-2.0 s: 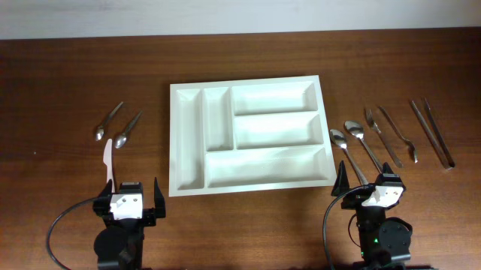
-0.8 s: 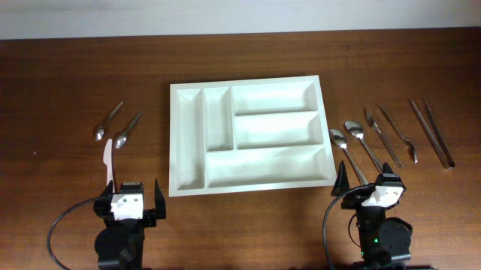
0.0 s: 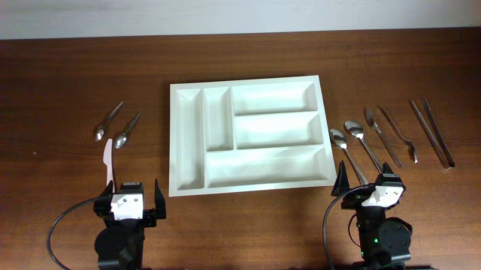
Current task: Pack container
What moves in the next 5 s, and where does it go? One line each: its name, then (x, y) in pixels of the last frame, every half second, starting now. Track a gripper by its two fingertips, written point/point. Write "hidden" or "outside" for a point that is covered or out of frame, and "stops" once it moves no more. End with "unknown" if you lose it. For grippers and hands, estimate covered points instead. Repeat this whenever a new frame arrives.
small metal teaspoon: (128, 130) (128, 130) (128, 130) (128, 130) (128, 130) (128, 130) (128, 130) (128, 130) (127, 119) (156, 102) (208, 103)
robot's left gripper: (113, 182)/(155, 180) (113, 182)/(155, 180) (117, 181)/(158, 180) (95, 123)/(141, 124) (106, 105)/(146, 113) (104, 122)/(134, 129) (121, 119)/(143, 126) (131, 124)/(140, 127) (135, 125)/(135, 125) (152, 75)/(152, 75) (223, 94)/(223, 94)

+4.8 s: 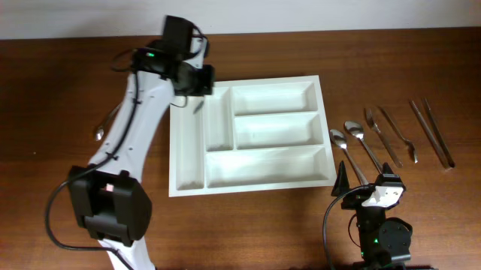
small metal teaspoon: (204, 97) (215, 113) (223, 124) stops
small metal teaspoon: (109, 121) (109, 121) (109, 121) (109, 121) (109, 121) (109, 121) (109, 121) (110, 121) (121, 108) (170, 96) (213, 94)
robot's left gripper: (208, 85)/(208, 85) (224, 111)/(224, 111) (202, 118)/(234, 116) (123, 98)/(149, 104) (84, 99)/(111, 104) (96, 97)/(118, 106) (109, 116)/(127, 123) (118, 120)/(121, 121) (123, 117)/(123, 117) (185, 85)/(185, 85) (237, 90)/(237, 90)

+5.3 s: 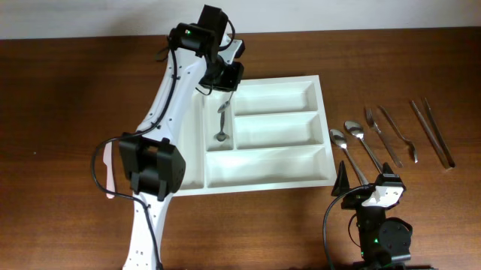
small metal teaspoon: (228, 95) (224, 116) (221, 124) stops
pale pink plastic knife: (109, 168) (109, 168) hidden hidden (109, 168) (109, 168) (109, 168) (109, 168) (110, 168) (113, 167) (116, 152)
robot's left gripper: (237, 87)/(237, 87) (227, 103)/(227, 103) (202, 107)/(229, 109) (154, 88)/(184, 83) (89, 62)/(124, 54) (50, 113)/(100, 105) (85, 164)/(119, 154) (93, 168)/(122, 164) (102, 175)/(129, 171) (114, 174)/(121, 172) (113, 172)/(117, 171)

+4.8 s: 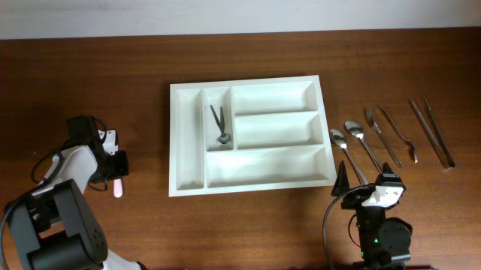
pale pink plastic knife: (116, 167) (116, 131) (177, 122) (192, 136) stops
robot's left gripper: (115, 173)/(119, 173) (112, 141)/(116, 140) (177, 126)/(181, 126) (179, 130)/(201, 128) (144, 96)/(179, 92) (98, 98)/(136, 92) stops
robot's right gripper: (343, 162)/(383, 164) (343, 162)/(383, 164) (343, 162)/(383, 164) (343, 162)/(383, 164) (343, 162)/(383, 164) (343, 162)/(383, 164) (344, 162)/(384, 164) (381, 132)/(433, 137) (346, 127)/(388, 114) (351, 139)/(381, 132) (352, 149)/(364, 146)

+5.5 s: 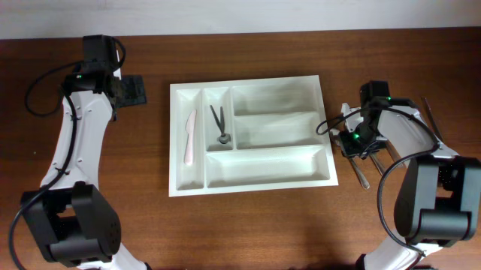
large metal spoon: (349, 157) (349, 157) (355, 140) (321, 130) (298, 130) (287, 135) (280, 139) stops
robot's right gripper: (344, 154)/(355, 152) (345, 153)/(348, 153) (350, 139)/(350, 139) (321, 121)/(321, 121) (282, 133)/(282, 132) (278, 138)/(278, 131) (306, 124)/(318, 107) (363, 132)/(379, 126) (356, 148)/(369, 143) (356, 150)/(364, 147) (360, 148)/(360, 148)

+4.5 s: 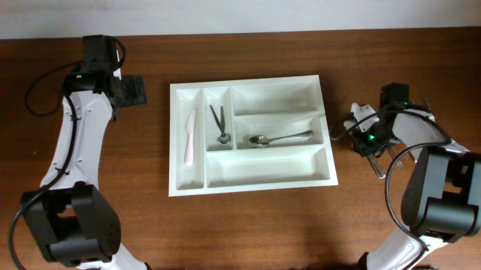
large metal spoon: (365, 148) (363, 145) (339, 120) (303, 117) (285, 134) (282, 138) stops
metal fork: (383, 137) (383, 137) (383, 137) hidden hidden (383, 137) (383, 137) (383, 137) (381, 138) (372, 115) (295, 79)
robot's right gripper: (356, 150)/(364, 147) (360, 148)/(360, 148) (356, 89)/(356, 88) (293, 121)/(293, 120) (283, 136)/(283, 135) (283, 131)/(289, 113) (372, 121)/(393, 109) (382, 132)/(396, 127) (375, 138)/(380, 137) (367, 114)/(367, 114) (280, 78)/(280, 78)

